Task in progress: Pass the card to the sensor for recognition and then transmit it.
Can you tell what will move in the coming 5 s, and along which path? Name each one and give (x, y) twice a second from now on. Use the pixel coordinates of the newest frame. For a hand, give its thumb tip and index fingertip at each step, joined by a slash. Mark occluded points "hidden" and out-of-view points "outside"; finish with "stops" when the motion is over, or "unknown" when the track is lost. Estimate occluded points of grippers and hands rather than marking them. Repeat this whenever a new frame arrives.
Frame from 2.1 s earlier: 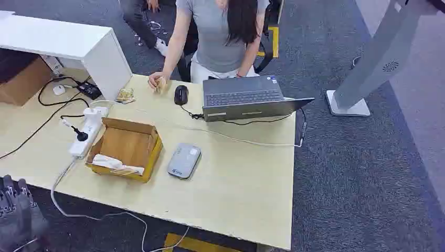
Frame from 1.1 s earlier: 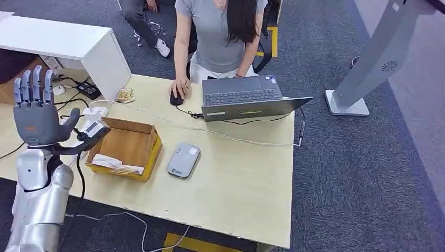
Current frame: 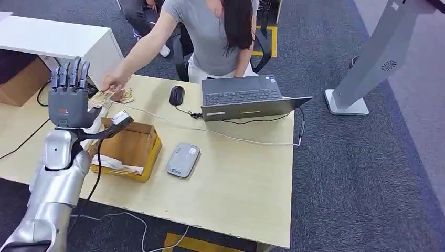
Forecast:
yellow patterned card: (99, 99) (107, 100) (103, 97) (101, 99) (132, 101) (165, 119) (181, 135) (184, 142) (185, 140) (177, 123) (158, 91)
grey robot hand: (98, 108)/(87, 63) (106, 109)/(102, 72) (103, 101)/(104, 91) (104, 103)/(105, 94) (137, 108)/(139, 101) (168, 124)/(172, 116) (179, 137)/(183, 130) (182, 144)/(185, 137) (183, 142)/(186, 134) (174, 125)/(178, 116) (155, 94)/(158, 86)
woman's hand: (103, 88)/(108, 95) (106, 90)/(111, 95) (125, 92)/(124, 98) (181, 91)/(170, 98) (186, 92)/(175, 96) stops

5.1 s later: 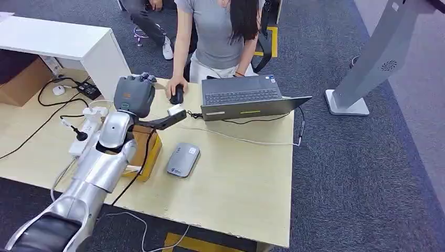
yellow patterned card: (154, 85) (142, 69) (137, 67) (136, 66) (144, 86) (149, 92) (152, 93) (151, 94) (150, 96) stops
grey robot hand: (151, 88)/(154, 79) (136, 72)/(139, 61) (133, 71)/(136, 59) (133, 75)/(134, 57) (135, 84)/(135, 46) (140, 131)/(138, 93) (143, 173)/(141, 138) (138, 191)/(139, 155) (129, 199)/(133, 159) (124, 193)/(127, 153) (120, 187)/(120, 147)
woman's hand: (186, 92)/(174, 95) (177, 86)/(167, 93) (141, 62)/(139, 81) (137, 64)/(136, 71) (145, 81)/(139, 83) (157, 89)/(147, 92) (164, 91)/(152, 97) stops

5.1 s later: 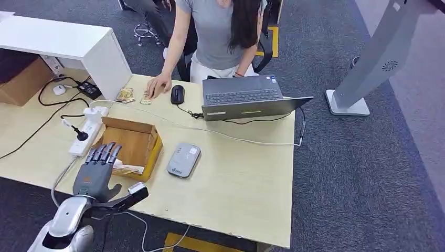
orange-brown patterned card: (126, 171) (126, 171) (126, 172) (126, 165) (128, 126) (130, 86) (122, 63) (122, 53) (144, 86) (151, 100) (153, 100)
grey robot hand: (119, 186)/(119, 146) (119, 180)/(120, 158) (118, 175)/(121, 167) (119, 167)/(122, 158) (120, 127)/(122, 117) (122, 87)/(123, 76) (117, 67)/(117, 52) (116, 57)/(112, 33) (92, 110)/(74, 82) outside outside
woman's hand: (165, 91)/(149, 97) (158, 92)/(148, 98) (152, 93)/(147, 100) (152, 92)/(146, 99) (144, 86)/(141, 99) (137, 79)/(136, 98) (130, 64)/(128, 78) (128, 57)/(128, 65) (148, 79)/(147, 85) (164, 93)/(149, 101) (162, 94)/(147, 100)

